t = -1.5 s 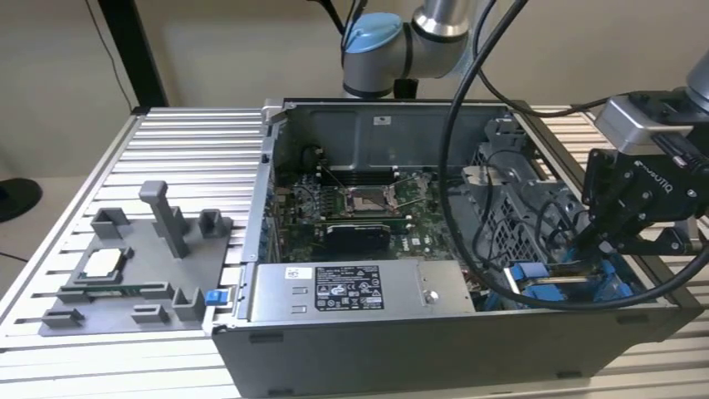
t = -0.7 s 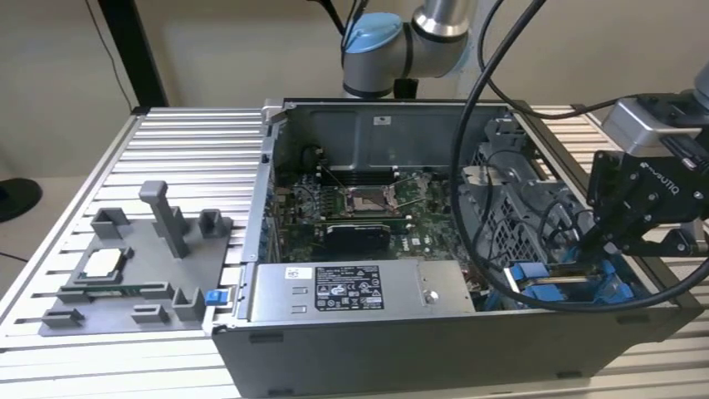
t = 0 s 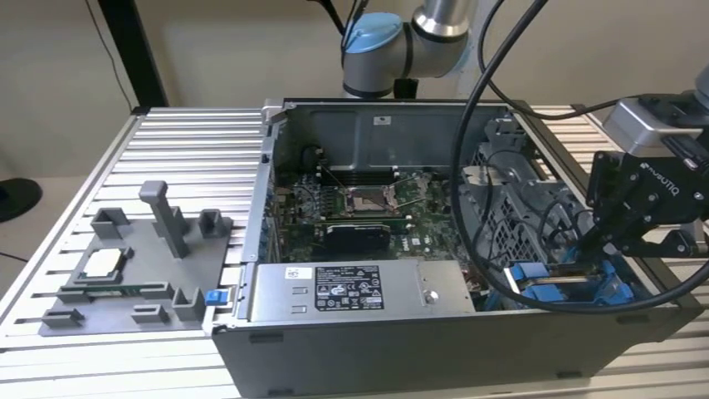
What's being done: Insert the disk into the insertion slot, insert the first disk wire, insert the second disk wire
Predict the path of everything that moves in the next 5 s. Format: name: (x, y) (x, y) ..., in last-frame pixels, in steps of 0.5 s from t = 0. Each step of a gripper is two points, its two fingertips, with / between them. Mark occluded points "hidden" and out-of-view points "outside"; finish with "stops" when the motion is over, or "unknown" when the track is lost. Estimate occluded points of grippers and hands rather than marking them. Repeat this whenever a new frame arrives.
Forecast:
gripper: (588, 252)/(588, 252) (588, 252)/(588, 252) (588, 253)/(588, 253) (588, 255)/(588, 255) (586, 256)/(586, 256) (585, 256)/(585, 256) (584, 256)/(584, 256) (584, 257)/(584, 257) (583, 258)/(583, 258) (582, 260)/(582, 260) (578, 264)/(578, 264)

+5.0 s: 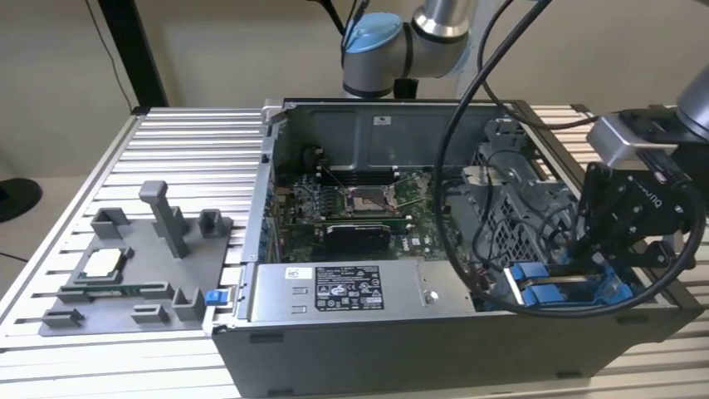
gripper: (578, 264)/(578, 264) (567, 228)/(605, 294) (569, 224)/(609, 290) (575, 215)/(616, 282) (582, 204)/(626, 272) (587, 196)/(634, 263) (589, 193)/(636, 260) stops

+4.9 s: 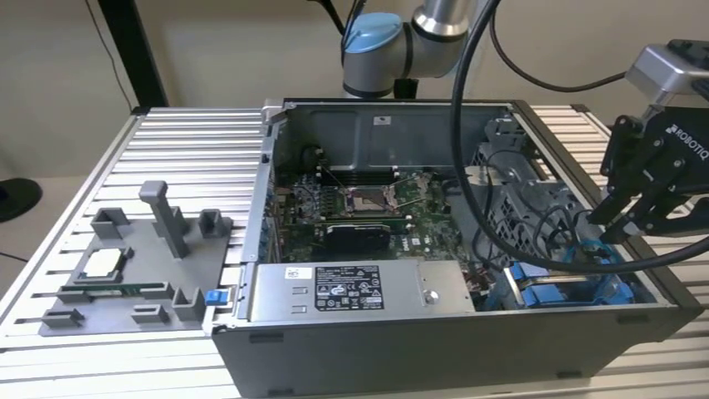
gripper: (590, 191)/(638, 258) (592, 188)/(640, 256) (600, 176)/(651, 244) (602, 171)/(655, 239) (603, 170)/(656, 238) (603, 170)/(656, 238) (603, 169)/(657, 237) (610, 168)/(664, 236) (615, 172)/(670, 240) (617, 178)/(671, 245) (616, 184)/(669, 251)

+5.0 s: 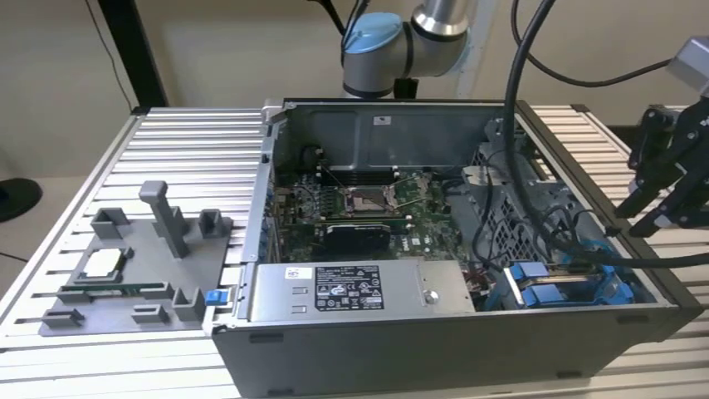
gripper: (616, 184)/(669, 251) (612, 189)/(664, 256) (611, 190)/(664, 256) (610, 191)/(662, 258) (608, 194)/(659, 260) (606, 194)/(656, 260) (604, 192)/(655, 258) (606, 188)/(657, 254) (604, 186)/(654, 251) stops

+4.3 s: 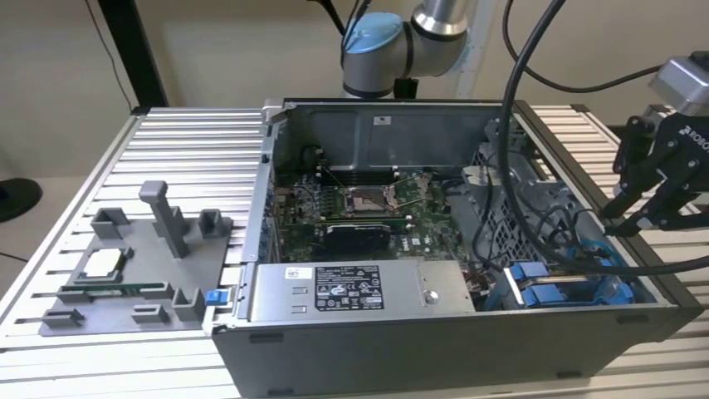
gripper: (601, 186)/(651, 250) (602, 185)/(651, 250) (610, 183)/(659, 248) (611, 185)/(660, 249) (611, 186)/(661, 251) (610, 188)/(660, 253) (605, 190)/(654, 256) (603, 190)/(652, 256) (615, 227)/(615, 227) stops

